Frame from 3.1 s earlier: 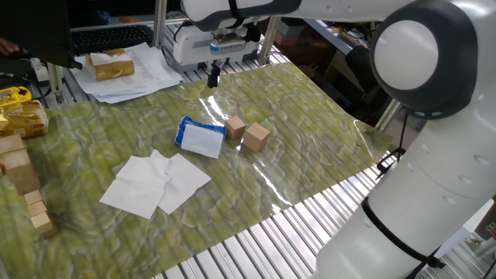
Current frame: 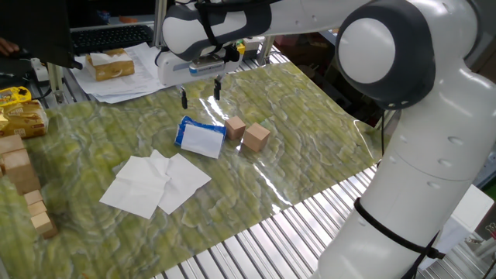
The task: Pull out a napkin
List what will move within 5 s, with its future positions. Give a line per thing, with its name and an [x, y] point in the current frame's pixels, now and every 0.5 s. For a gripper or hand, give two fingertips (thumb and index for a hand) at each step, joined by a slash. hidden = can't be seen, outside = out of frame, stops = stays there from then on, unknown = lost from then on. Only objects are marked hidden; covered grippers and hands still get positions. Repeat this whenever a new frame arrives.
gripper: [213, 98]/[193, 104] [214, 106]/[187, 114] [213, 118]/[187, 126] [210, 119]/[184, 127] [211, 120]/[185, 128] [208, 123]/[183, 131] [209, 123]/[183, 132] stops

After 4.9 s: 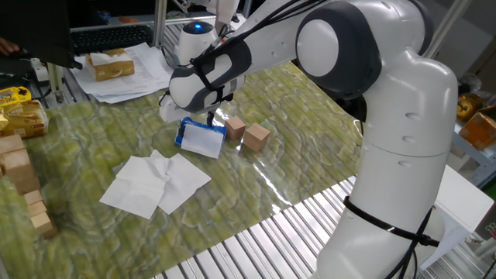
white napkin: [202, 141] [202, 141] [202, 142] [202, 142] [202, 139] [205, 131] [205, 132] [202, 139] [199, 146] [197, 153] [194, 161]
human hand: [8, 54]/[18, 50] [8, 54]/[18, 50] [8, 54]/[18, 50] [8, 54]/[18, 50] [8, 54]/[18, 50] [8, 54]/[18, 50] [16, 51]/[26, 47] [31, 46]/[40, 42] [45, 40]/[54, 37] [60, 35]/[68, 31] [74, 30]/[81, 26]
gripper: [208, 126]/[183, 135] [208, 126]/[183, 135] [208, 126]/[183, 135] [208, 126]/[183, 135] [195, 129]/[195, 129] [197, 123]/[197, 123] [205, 112]/[205, 112] [203, 109]/[203, 109] [193, 113]/[193, 113] [187, 117]/[187, 117] [187, 117]/[187, 117]

